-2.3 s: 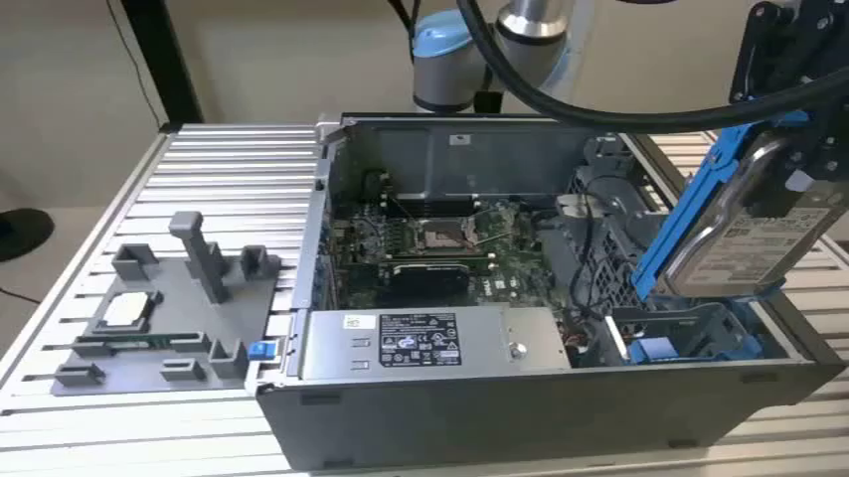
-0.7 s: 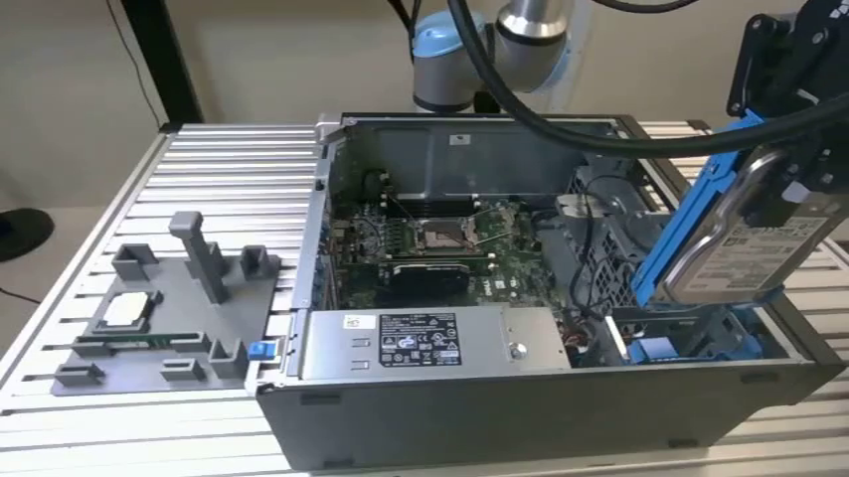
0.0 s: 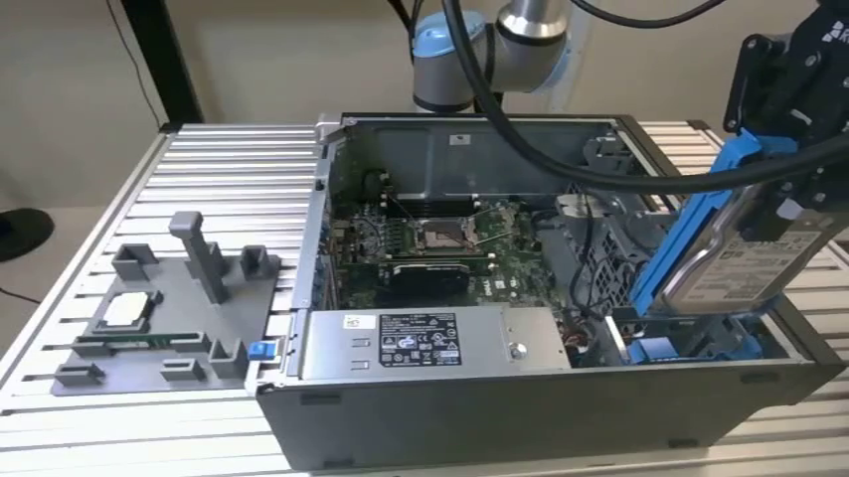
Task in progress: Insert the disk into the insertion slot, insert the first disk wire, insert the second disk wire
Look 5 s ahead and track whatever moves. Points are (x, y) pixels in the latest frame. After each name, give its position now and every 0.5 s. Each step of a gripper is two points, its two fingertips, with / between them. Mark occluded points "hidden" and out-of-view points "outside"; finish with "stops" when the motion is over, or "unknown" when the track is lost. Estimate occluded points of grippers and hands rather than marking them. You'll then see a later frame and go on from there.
hard disk in blue caddy: (746, 228) (746, 234) (747, 237) (747, 238) (747, 239) (744, 244) (739, 250) (734, 253) (729, 257) (725, 261) (720, 266)
gripper: (736, 221)/(736, 221) (739, 227)/(739, 227) (739, 230)/(739, 230) (739, 230)/(739, 230) (739, 230)/(739, 230) (736, 233)/(736, 233) (730, 240)/(730, 240) (725, 243)/(725, 243) (720, 246)/(720, 246) (716, 250)/(716, 250) (712, 253)/(712, 253)

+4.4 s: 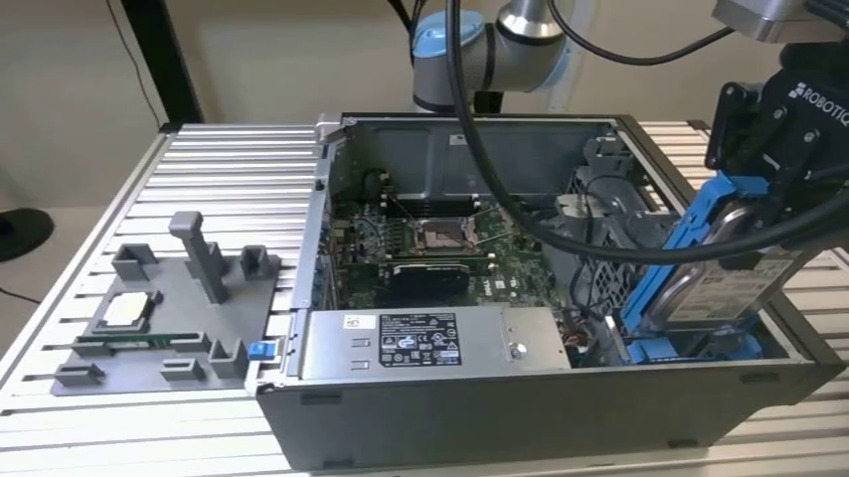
hard disk in blue caddy: (726, 260) (721, 265) (716, 270) (712, 275) (709, 280) (701, 290) (679, 323) (656, 356) (651, 363) stops
gripper: (717, 249)/(717, 249) (713, 252)/(713, 252) (708, 257)/(708, 257) (702, 264)/(702, 264) (698, 269)/(698, 269) (698, 269)/(698, 269) (679, 220)/(741, 303) (679, 220)/(741, 303) (680, 221)/(742, 303) (681, 220)/(741, 302) (678, 219)/(736, 298)

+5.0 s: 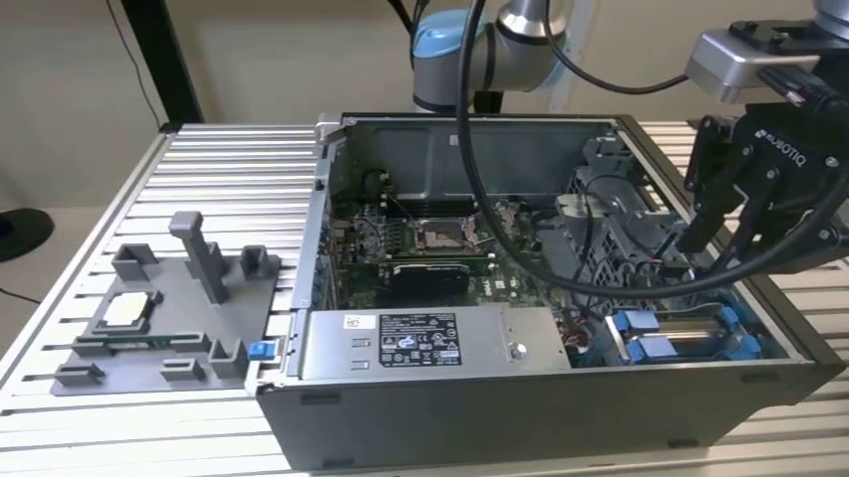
gripper: (678, 219)/(736, 298) (672, 218)/(728, 294) (666, 217)/(718, 290) (661, 216)/(711, 287) (661, 216)/(710, 287) (660, 215)/(709, 286) (657, 214)/(705, 284) (655, 215)/(702, 284) (654, 217)/(701, 286) (656, 221)/(702, 290) (656, 223)/(703, 293)

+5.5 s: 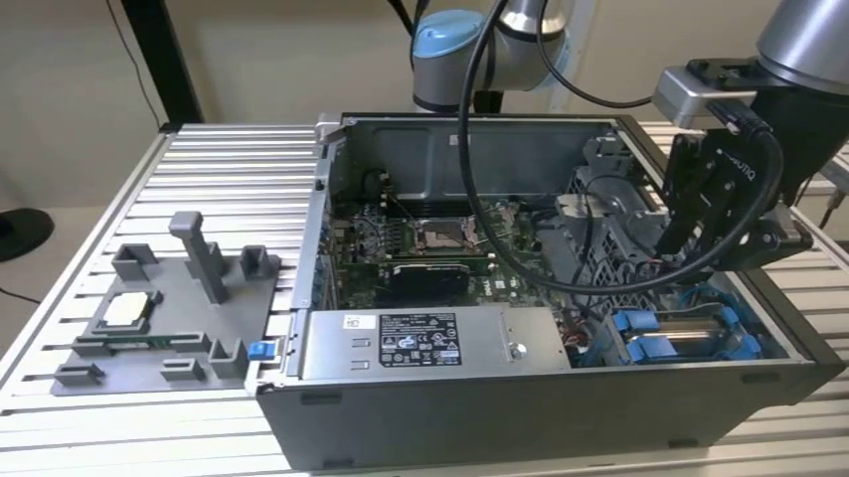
gripper: (661, 238)/(692, 284) (671, 266)/(671, 266) (671, 266)/(671, 266) (671, 266)/(671, 266) (671, 266)/(671, 266) (673, 266)/(673, 266) (681, 268)/(681, 268) (689, 274)/(689, 274) (696, 283)/(696, 283) (703, 292)/(703, 292) (702, 296)/(702, 296)

